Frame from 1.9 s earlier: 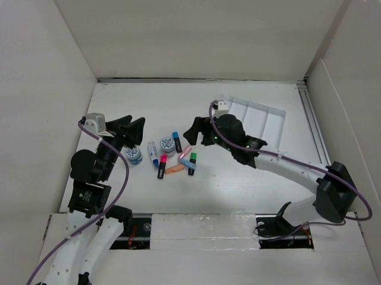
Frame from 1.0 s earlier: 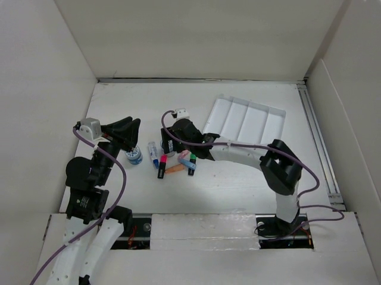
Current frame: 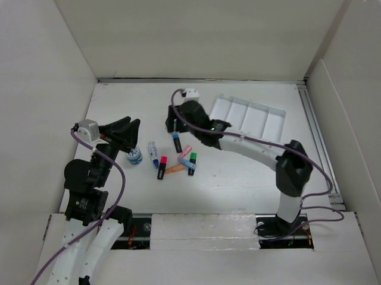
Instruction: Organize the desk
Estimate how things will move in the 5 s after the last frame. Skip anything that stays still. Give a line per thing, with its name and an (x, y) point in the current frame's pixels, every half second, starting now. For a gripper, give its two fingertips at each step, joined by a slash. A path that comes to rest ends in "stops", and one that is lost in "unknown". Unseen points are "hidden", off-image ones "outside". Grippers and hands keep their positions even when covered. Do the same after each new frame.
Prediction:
blue jar with patterned lid: (174, 123) (232, 104) (239, 109) (239, 109) (239, 109) (239, 109) (239, 109) (239, 109) (239, 109) (239, 109) hidden
blue jar with patterned lid: (134, 154) (134, 154) (134, 154) (134, 154) (134, 154) (134, 154) (148, 136) (217, 99) (226, 113) (232, 124) (231, 129)
robot's left gripper: (129, 116)/(138, 119) (129, 117)/(138, 119) (129, 117)/(138, 119) (129, 117)/(138, 119) (112, 119)/(122, 120) (100, 122)/(112, 121) (102, 122)/(114, 121) (123, 117)/(135, 119) (126, 117)/(138, 118) stops
robot's right gripper: (168, 121)/(183, 119) (230, 95)/(242, 101) (236, 101)/(248, 107) (227, 97)/(231, 99) (138, 155)/(152, 145) (127, 158)/(142, 147) (137, 151)/(149, 145) (214, 98)/(226, 102) (227, 114)/(239, 120) (230, 116)/(242, 123) (223, 117)/(237, 123)

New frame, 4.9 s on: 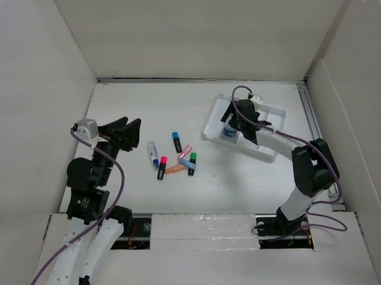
clear glue bottle with blue cap: (153, 154) (153, 154) (153, 154) hidden hidden (197, 111) (215, 117) stops
robot's right gripper: (224, 116)/(240, 124) (195, 127)/(195, 127) (148, 157)/(161, 154) (148, 158)/(156, 155) (151, 154)/(156, 153) (201, 104)/(206, 106) (217, 113)/(222, 116) (215, 115)/(215, 115) (173, 140)/(181, 140) (173, 141)/(180, 141) (173, 142)/(178, 142)

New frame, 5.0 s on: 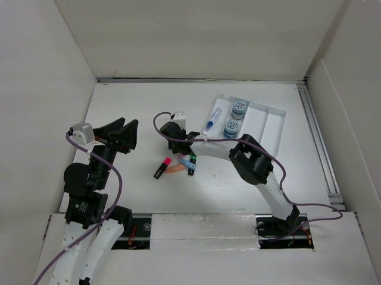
black highlighter with blue cap: hidden (214, 103) (253, 122) hidden hidden (253, 132) (253, 132) (253, 132) (253, 132) (253, 132) hidden
black highlighter with green cap: (192, 164) (192, 164) (192, 164) (192, 164) (192, 164) (192, 164) (189, 163) (196, 166) (217, 149) (249, 128) hidden
robot's right gripper: (173, 142)/(177, 142) (207, 103)/(211, 105) (252, 118)/(254, 121) (254, 113)/(259, 122) (201, 152)/(204, 153) (185, 169)/(196, 169) (186, 168)/(195, 168) (193, 169)/(197, 169) (214, 155)/(218, 156) (249, 127)/(251, 130) (235, 123)/(235, 124)

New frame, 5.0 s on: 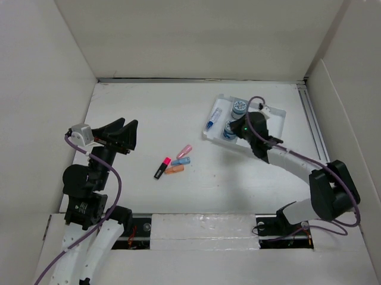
black highlighter with pink cap: (163, 168) (163, 168) (162, 168) (160, 167) (160, 168) (206, 139) (245, 128) (248, 138) stops
robot's right gripper: (230, 124)/(230, 124) (168, 159)/(174, 159) (160, 165)/(170, 165) (152, 164)/(163, 162) (153, 167)/(158, 165) (198, 118)/(202, 119) (255, 124)/(258, 128) (233, 126)/(233, 126) (182, 149)/(192, 150) (173, 147)/(184, 148) (175, 147)/(180, 147)

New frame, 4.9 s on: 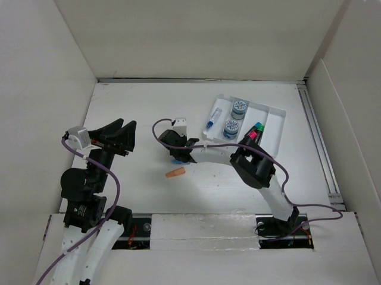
small translucent pink cutter: hidden hidden (272, 134) (274, 137) (264, 142) stops
robot's right gripper: (175, 147)/(180, 147) (200, 128)/(205, 129) (274, 131)/(276, 135) (274, 133)/(275, 137) (260, 131)/(261, 132) (186, 154)/(195, 154) (187, 162)/(198, 160) (179, 160)/(191, 156) (175, 157)/(186, 152) (171, 156)/(177, 153) (179, 161)/(183, 159)

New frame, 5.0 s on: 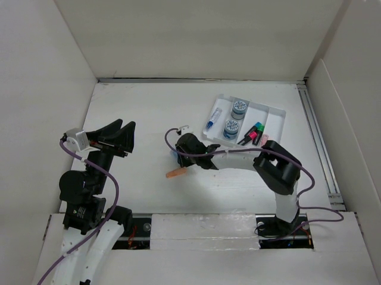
small translucent blue cutter: (178, 157) (243, 129) hidden (274, 138) stops
small translucent orange cutter: (175, 173) (175, 173) (175, 173) (175, 173) (175, 173) (175, 173) hidden hidden (263, 113) (268, 123) (269, 134)
robot's right gripper: (179, 160)/(184, 159) (243, 124)/(246, 127) (267, 130)/(270, 136) (229, 133)/(229, 133) (177, 169)/(188, 164) (177, 175)/(190, 168) (170, 168)/(181, 161) (177, 169)/(182, 166) (241, 109)/(244, 111) (271, 129)/(273, 133) (268, 116)/(274, 131)

